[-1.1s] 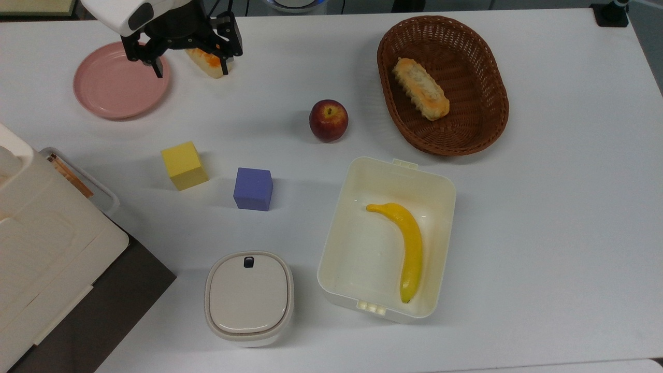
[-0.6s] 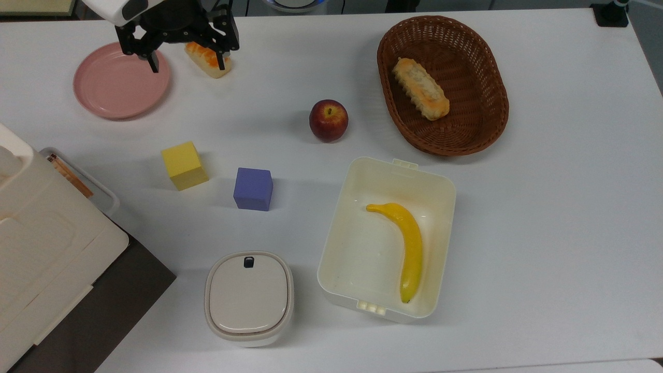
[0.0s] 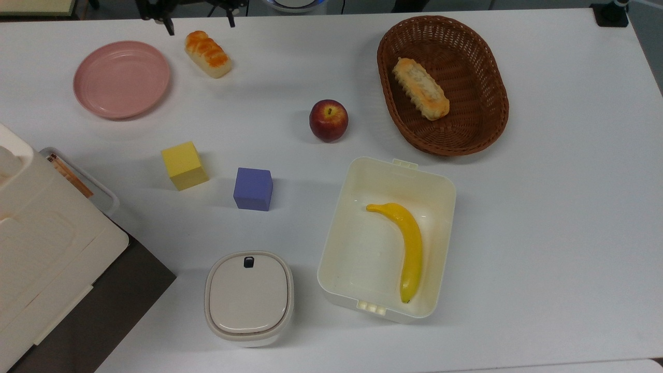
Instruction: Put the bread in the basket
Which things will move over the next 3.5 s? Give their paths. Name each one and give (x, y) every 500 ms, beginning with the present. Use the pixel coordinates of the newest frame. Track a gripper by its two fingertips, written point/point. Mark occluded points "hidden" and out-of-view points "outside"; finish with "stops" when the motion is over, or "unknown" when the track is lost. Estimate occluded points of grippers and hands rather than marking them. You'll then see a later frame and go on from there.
orange-topped bread roll: (208, 54) (208, 54) (208, 54) (208, 54) hidden (329, 54) (412, 65) (410, 99)
gripper: (174, 30)/(229, 23) (186, 32)/(229, 14) (180, 53)/(218, 36) (197, 60)/(216, 51) (212, 53)/(219, 49) (334, 53)/(339, 50) (416, 53)/(428, 48) (340, 71)/(389, 59)

